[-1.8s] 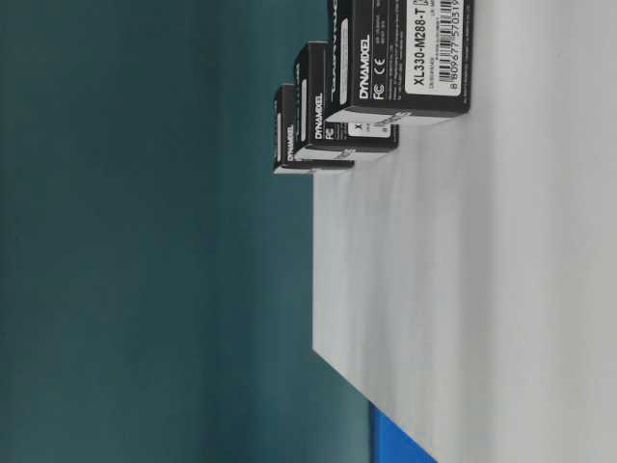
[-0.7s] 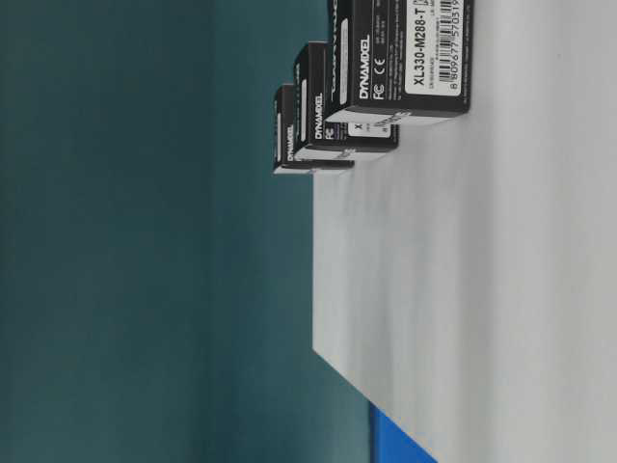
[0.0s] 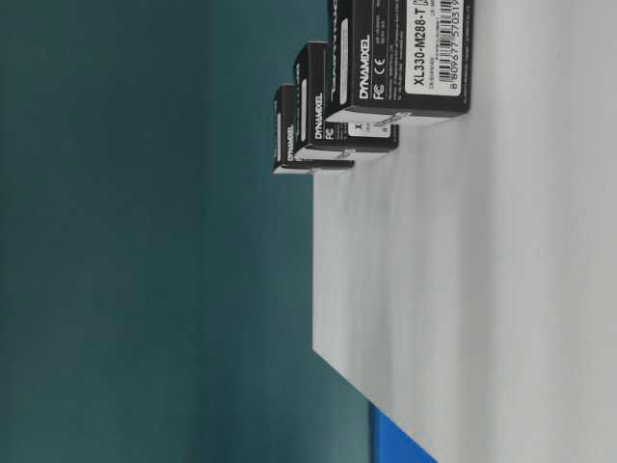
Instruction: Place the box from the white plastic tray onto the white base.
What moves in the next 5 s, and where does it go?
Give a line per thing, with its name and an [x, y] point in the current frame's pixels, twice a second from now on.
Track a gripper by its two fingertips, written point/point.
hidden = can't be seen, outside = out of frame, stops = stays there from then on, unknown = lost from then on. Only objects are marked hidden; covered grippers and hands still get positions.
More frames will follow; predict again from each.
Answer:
black and white Dynamixel box: hidden hidden hidden hidden hidden hidden hidden hidden [471, 24] [488, 25] [506, 26]
black robot gripper: outside outside outside outside outside outside outside outside [417, 2]/[381, 25] [436, 2]/[395, 29] [455, 2]/[409, 32]

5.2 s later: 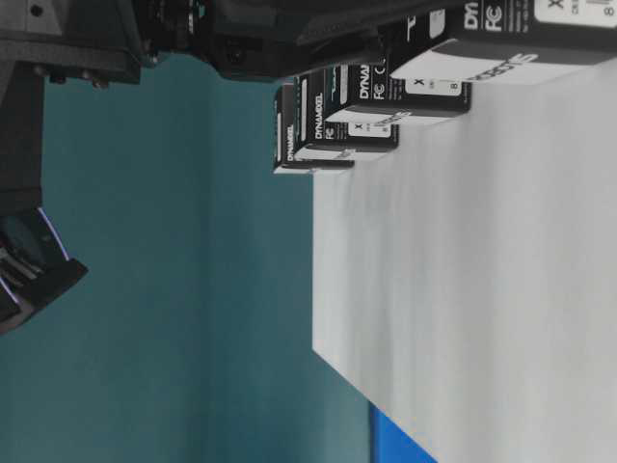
black robot gripper: [463, 2]/[415, 34] [355, 8]/[324, 34] [248, 15]/[233, 35] outside outside outside outside outside outside outside outside

